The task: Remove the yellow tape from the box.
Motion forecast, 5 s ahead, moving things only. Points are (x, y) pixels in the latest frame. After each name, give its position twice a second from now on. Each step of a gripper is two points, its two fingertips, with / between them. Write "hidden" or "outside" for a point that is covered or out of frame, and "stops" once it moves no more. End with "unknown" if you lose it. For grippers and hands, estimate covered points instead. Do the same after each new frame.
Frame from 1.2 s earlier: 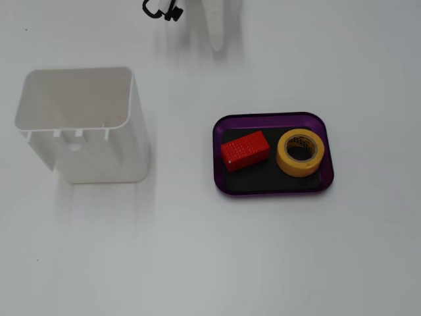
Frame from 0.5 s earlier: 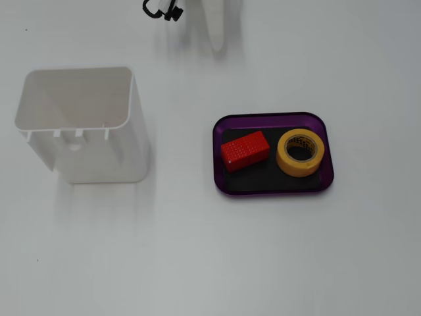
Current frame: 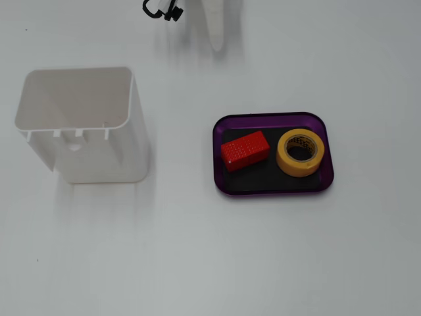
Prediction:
yellow tape roll: (300, 153) (300, 153) (300, 153) (300, 153) (300, 153) (300, 153) (300, 153) (300, 153) (300, 153) (299, 147) (299, 140)
white robot gripper: (217, 51)/(216, 47) (218, 52)/(216, 48) (218, 53)/(217, 49) (219, 54)/(218, 50) (258, 69)/(250, 58) (294, 89)/(278, 70) (306, 120)/(289, 98) (309, 145)/(293, 122) (310, 149)/(295, 127) (302, 143)/(291, 126) (293, 135)/(287, 124)

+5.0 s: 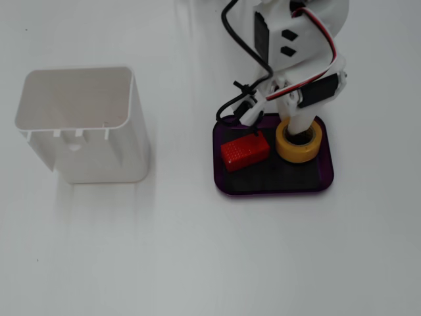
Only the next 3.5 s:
yellow tape roll: (299, 140) (310, 117) (282, 101) (255, 85) (248, 83) stops
white robot gripper: (293, 135)/(287, 124) (303, 111)/(294, 101) (277, 97)/(271, 86) (251, 83)/(249, 72) outside outside outside (197, 60)/(197, 55)

